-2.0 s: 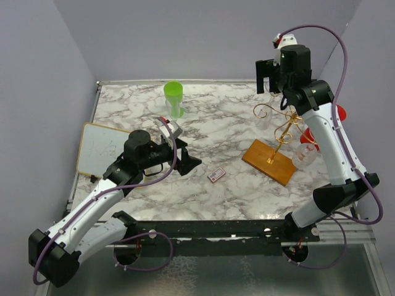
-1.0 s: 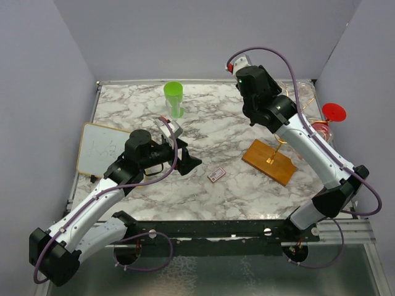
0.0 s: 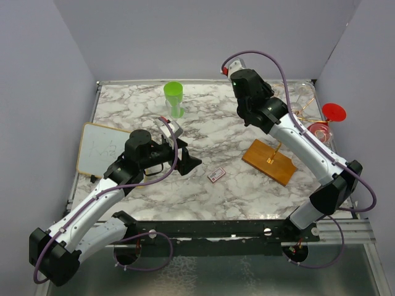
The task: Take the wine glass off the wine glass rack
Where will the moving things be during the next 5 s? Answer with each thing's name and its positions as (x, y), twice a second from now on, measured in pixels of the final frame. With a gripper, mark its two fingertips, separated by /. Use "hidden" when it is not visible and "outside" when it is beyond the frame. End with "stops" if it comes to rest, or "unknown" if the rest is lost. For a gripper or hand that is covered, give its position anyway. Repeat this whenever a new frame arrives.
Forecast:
clear champagne flute: (267, 110) (267, 110) (266, 107) (265, 104) (267, 103) (269, 103) (268, 104) (257, 108) (237, 102) (218, 100) (208, 102)
robot's left gripper: (189, 145)/(202, 160) (189, 145)/(202, 160) (189, 145)/(202, 160) (189, 145)/(202, 160) (189, 145)/(202, 160) (189, 145)/(202, 160) (189, 145)/(202, 160) (189, 145)/(202, 161) (187, 142)/(201, 156) (156, 124)/(176, 129) (150, 118)/(167, 117)
robot's right gripper: (263, 89)/(268, 85) (265, 87)/(270, 84) (268, 85)/(268, 84) (270, 81)/(271, 81) (275, 80)/(275, 80) (279, 81)/(280, 81) (281, 83)/(282, 83) (277, 85)/(277, 84) (261, 73)/(261, 73) (236, 79)/(236, 79) (235, 86)/(235, 86)

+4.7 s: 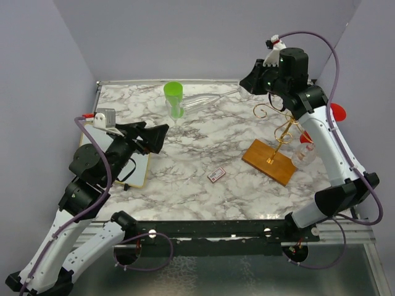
clear champagne flute: (210, 99) (206, 104) (203, 107) (199, 110) (186, 127) (175, 141) (169, 138) (168, 136) stops
robot's left gripper: (148, 121)/(168, 124) (162, 113)/(174, 111) (180, 115)/(184, 114) (180, 117)/(180, 117) (168, 132)/(169, 132) (163, 138)/(163, 138) (160, 133)/(160, 133) (159, 128)/(162, 129) (157, 121)/(168, 123) (152, 109)/(171, 112) (166, 108)/(185, 115)
robot's right gripper: (240, 83)/(240, 83) (232, 85)/(232, 85) (231, 86)/(231, 86) (230, 87)/(234, 86) (249, 79)/(265, 71) (266, 90)/(285, 80) (272, 95)/(293, 85) (274, 96)/(296, 85) (274, 96)/(295, 85) (273, 99)/(294, 89) (301, 106)/(326, 101)

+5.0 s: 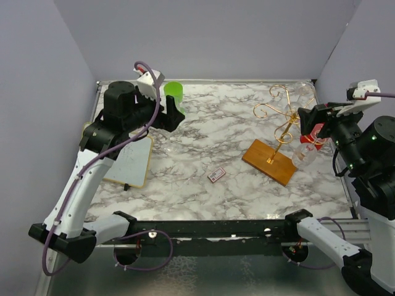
robot's left gripper: (166, 107)/(184, 115) (194, 130)/(208, 143) (195, 136)/(208, 152) stops
robot's right gripper: (300, 106)/(326, 101) (291, 95)/(310, 91) (300, 87)/(310, 84) (296, 87)/(305, 82) (294, 88)/(302, 84) (298, 86)/(303, 84) (301, 84)/(302, 83) (303, 82)/(303, 82) (308, 79)/(308, 79) (314, 78)/(314, 78) (314, 80)/(314, 80)

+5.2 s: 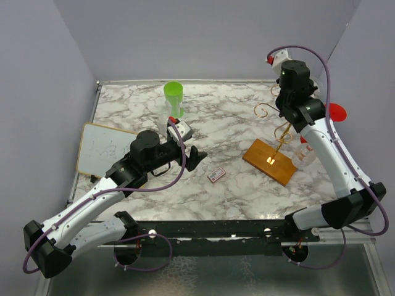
clear wine glass: (301, 99) (302, 99) (298, 101) (291, 96) (286, 79) (261, 69) (238, 71) (220, 82) (218, 92) stops
robot's left gripper: (194, 137)/(208, 153) (194, 138)/(208, 154) (194, 138)/(208, 154) (194, 138)/(208, 154) (194, 138)/(208, 154) (192, 137)/(207, 153) (186, 128)/(203, 139) (174, 108)/(192, 111) (187, 114)/(200, 111) (200, 109)/(206, 108) (204, 102)/(205, 102)
robot's right gripper: (312, 81)/(312, 81) (317, 81)/(317, 81) (319, 83)/(319, 83) (303, 79)/(303, 79) (297, 66)/(297, 66) (278, 47)/(278, 47) (256, 56)/(256, 56) (244, 71)/(244, 71) (241, 79)/(241, 79) (244, 78)/(244, 78) (247, 76)/(251, 75)

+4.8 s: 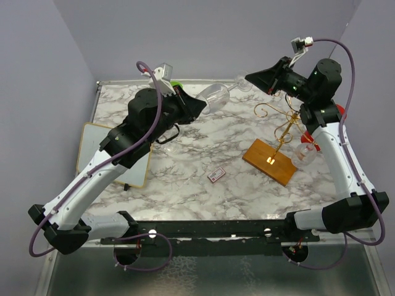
clear wine glass: (221, 95) (220, 90) (213, 100) (205, 118) (200, 127) (195, 127) (193, 126) (192, 125) (192, 125) hidden hidden
robot's left gripper: (205, 103)/(205, 103) (201, 96)/(202, 96) (209, 96)/(210, 96) (197, 113)/(198, 113) (192, 117)/(193, 117) (188, 117)/(189, 117) (187, 117)/(188, 117) (184, 112)/(191, 115) (181, 96)/(195, 101) (192, 115)/(208, 125) (200, 131)/(215, 144)
robot's right gripper: (246, 76)/(246, 76) (262, 58)/(273, 57) (306, 51)/(333, 48) (304, 61)/(331, 57) (298, 67)/(323, 62) (293, 70)/(317, 66) (292, 71)/(317, 66) (292, 71)/(316, 67) (292, 82)/(316, 78) (304, 110)/(329, 105) (307, 133)/(328, 125)

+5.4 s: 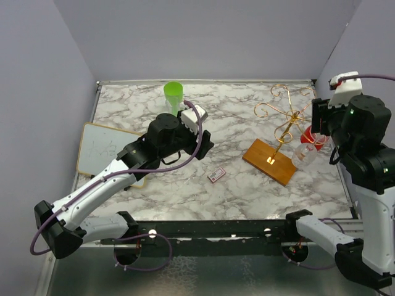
red wine glass: (322, 128) (321, 128) (320, 129) (319, 129) (319, 129) (318, 129) (314, 127) (313, 125) (314, 124) (314, 126) (312, 128)
robot's right gripper: (317, 112)/(337, 109) (317, 113)/(332, 111) (317, 109)/(331, 106) (321, 108)/(331, 106) (322, 108)/(329, 106) (324, 107)/(327, 107) (326, 105)/(326, 105) (331, 104)/(331, 104) (338, 103)/(338, 103) (335, 107)/(335, 107) (329, 106)/(329, 106)

